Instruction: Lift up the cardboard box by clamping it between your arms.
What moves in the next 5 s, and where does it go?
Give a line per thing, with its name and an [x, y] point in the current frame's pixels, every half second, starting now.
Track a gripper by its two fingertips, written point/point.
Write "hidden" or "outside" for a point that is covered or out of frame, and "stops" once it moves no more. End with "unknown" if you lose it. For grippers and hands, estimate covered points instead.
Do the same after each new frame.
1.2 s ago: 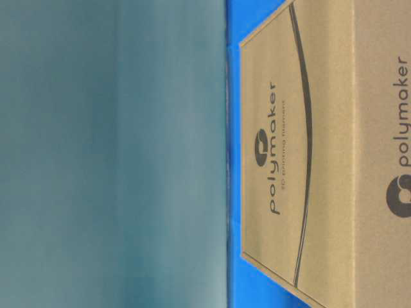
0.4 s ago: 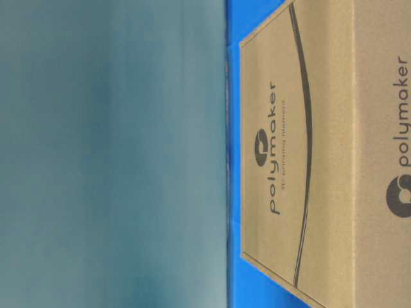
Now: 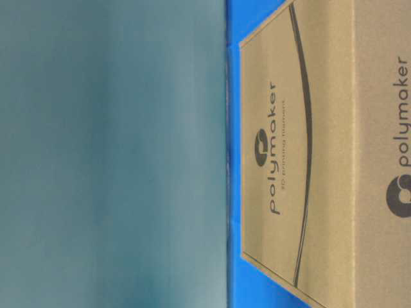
brown Polymaker cardboard box: [331, 153] [331, 153] [331, 153] [326, 152] [320, 150] [174, 149] [25, 148] [23, 146] [27, 145] [200, 143] [301, 150]
left gripper: outside outside [297, 286]/[324, 306] [290, 284]/[315, 304] [280, 281]/[303, 302] outside outside outside outside [167, 280]/[175, 304] [256, 279]/[276, 300]
right gripper: outside outside [302, 10]/[326, 0] [294, 14]/[317, 0] [285, 19]/[306, 0] outside outside outside outside [172, 11]/[182, 0] [263, 20]/[283, 0]

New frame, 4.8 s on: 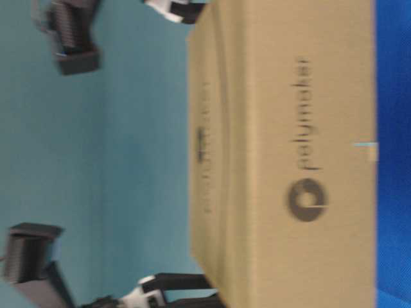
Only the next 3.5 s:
brown Polymaker cardboard box: [286, 151] [328, 148] [327, 146] [324, 145] [328, 150] stops
left gripper: [235, 281]/[252, 302] [294, 276]/[320, 296] [294, 275]/[321, 294] [292, 281]/[318, 296] [293, 296]/[318, 304] [276, 306]/[301, 307] outside outside
right gripper: [244, 21]/[261, 0] [298, 19]/[323, 0] [299, 17]/[324, 0] [295, 12]/[319, 0] [293, 6]/[318, 0] outside outside outside

